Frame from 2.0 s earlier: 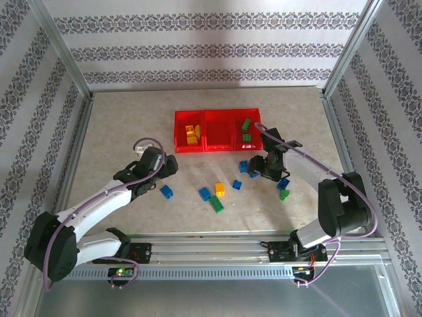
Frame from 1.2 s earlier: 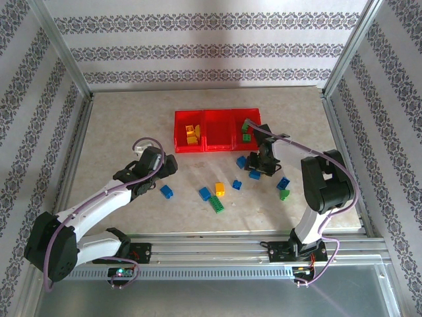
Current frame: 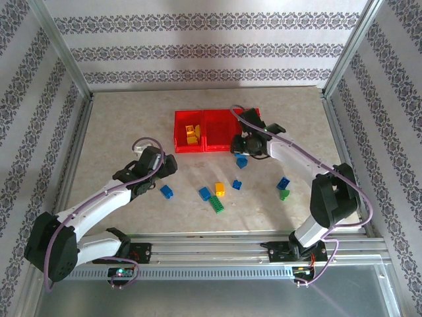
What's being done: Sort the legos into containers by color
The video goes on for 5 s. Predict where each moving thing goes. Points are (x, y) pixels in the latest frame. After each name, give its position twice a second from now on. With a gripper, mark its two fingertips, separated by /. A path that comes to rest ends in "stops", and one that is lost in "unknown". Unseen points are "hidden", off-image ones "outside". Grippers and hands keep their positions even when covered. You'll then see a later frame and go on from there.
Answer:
red three-compartment tray: (218, 130) (218, 130) (218, 130) (218, 130) (217, 130) (219, 138) (221, 141) (221, 140) (219, 139) stops
blue lego brick: (240, 155) (228, 143) (218, 135) (216, 138) (214, 138) (216, 138) (221, 137) hidden hidden hidden hidden
robot's left gripper: (148, 169)/(170, 162) (147, 175)/(169, 166) (147, 177)/(169, 168) (148, 180)/(170, 172) (152, 187)/(173, 180) (155, 192)/(176, 185) (157, 192)/(177, 187) (159, 194)/(176, 190) (162, 191)/(170, 188) (159, 185)/(169, 183) (152, 177)/(170, 173)
robot's right gripper: (235, 149)/(244, 150) (218, 134)/(226, 134) (213, 131)/(221, 131) (213, 135)/(225, 134) (214, 133)/(227, 132) (212, 128)/(227, 127) (212, 133)/(224, 133) (220, 144)/(228, 144) (216, 145)/(223, 145) (209, 141)/(217, 141) (212, 134)/(220, 135)

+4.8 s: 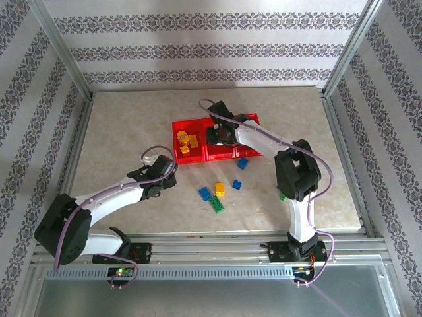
blue lego brick: hidden hidden (162, 176) (162, 177) (161, 177) hidden hidden (216, 145) (212, 144) stops
robot's left gripper: (153, 181)/(169, 177) (157, 168)/(177, 168) (154, 171)/(173, 176) (154, 170)/(165, 173) (158, 175)/(164, 176) (182, 154)/(189, 154) (216, 131)/(223, 133) (213, 134)/(224, 136) (197, 131)/(220, 134) (172, 146)/(196, 146) (169, 151)/(192, 148)
robot's right gripper: (210, 140)/(218, 140) (216, 134)/(226, 134) (229, 139)/(243, 140) (252, 144)/(269, 149) (260, 144)/(280, 151) (264, 149)/(287, 158) (264, 156)/(286, 165) (256, 164)/(275, 170) (246, 169)/(264, 174) (235, 165)/(252, 169) (236, 162)/(251, 165)

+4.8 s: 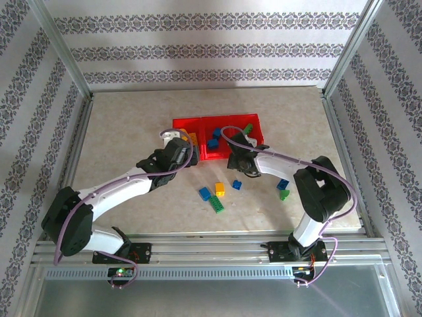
robot's left gripper: (169, 151)/(193, 149) (168, 152)/(192, 150) (167, 152)/(191, 149) (167, 153)/(190, 150) (163, 153)/(187, 150) stops
robot's right gripper: (235, 163)/(250, 166) (238, 159)/(251, 163) (244, 165)/(252, 168) (247, 161)/(253, 163) (228, 144)/(235, 144) (217, 139)/(224, 138) (216, 141)/(226, 139) (216, 134)/(234, 133) (247, 152)/(271, 156) (271, 172)/(290, 181) (271, 179)/(289, 188)

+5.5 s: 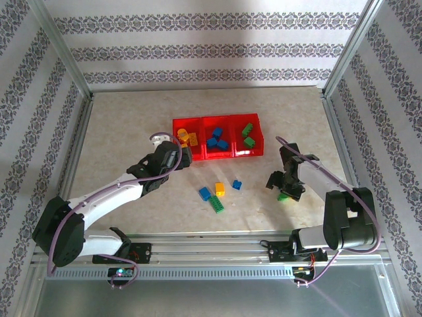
small green lego brick: (283, 196) (279, 196) (277, 197) (271, 193) (257, 163) hidden (241, 137) stops
robot's right gripper: (272, 188)/(289, 197) (273, 193)/(284, 199) (271, 195)/(282, 199) (269, 194)/(276, 197) (256, 158)/(263, 160) (243, 132)/(251, 133) (241, 131)/(249, 132) (246, 136)/(265, 139) (270, 167)/(292, 176) (275, 181)/(292, 188) (277, 183)/(289, 188)

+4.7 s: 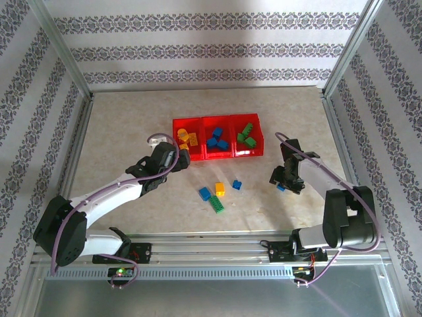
blue lego brick: (282, 184) (282, 184) (279, 181) (268, 170) hidden (218, 135) (218, 135) (220, 138) stops
robot's left gripper: (161, 159)/(183, 154) (161, 159)/(183, 154) (161, 160)/(184, 155) (161, 160)/(184, 155) (161, 160)/(184, 155) (158, 160)/(180, 154) (156, 159)/(179, 153) (156, 159)/(179, 153) (159, 160)/(181, 155) (174, 170)/(196, 169) (189, 184)/(212, 187)
robot's right gripper: (276, 183)/(291, 189) (278, 183)/(287, 187) (278, 180)/(285, 183) (257, 162)/(265, 164) (226, 145)/(234, 145) (214, 132)/(222, 131) (216, 132)/(224, 131) (213, 131)/(227, 129) (221, 134)/(245, 134) (241, 153)/(266, 155) (257, 159)/(282, 165)

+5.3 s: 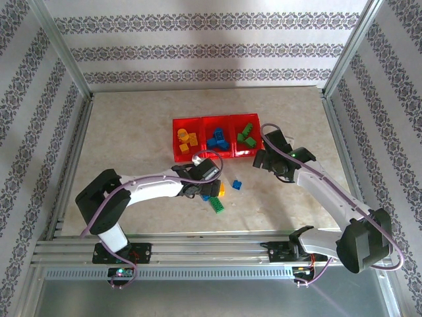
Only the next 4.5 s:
robot's left gripper: (191, 184)/(214, 188) (187, 191)/(208, 196) (182, 195)/(199, 200) (181, 196)/(198, 200) (188, 193)/(197, 195) (189, 192)/(196, 194) (193, 179)/(200, 181) (204, 151)/(211, 152) (208, 129)/(215, 130) (209, 129)/(216, 130)

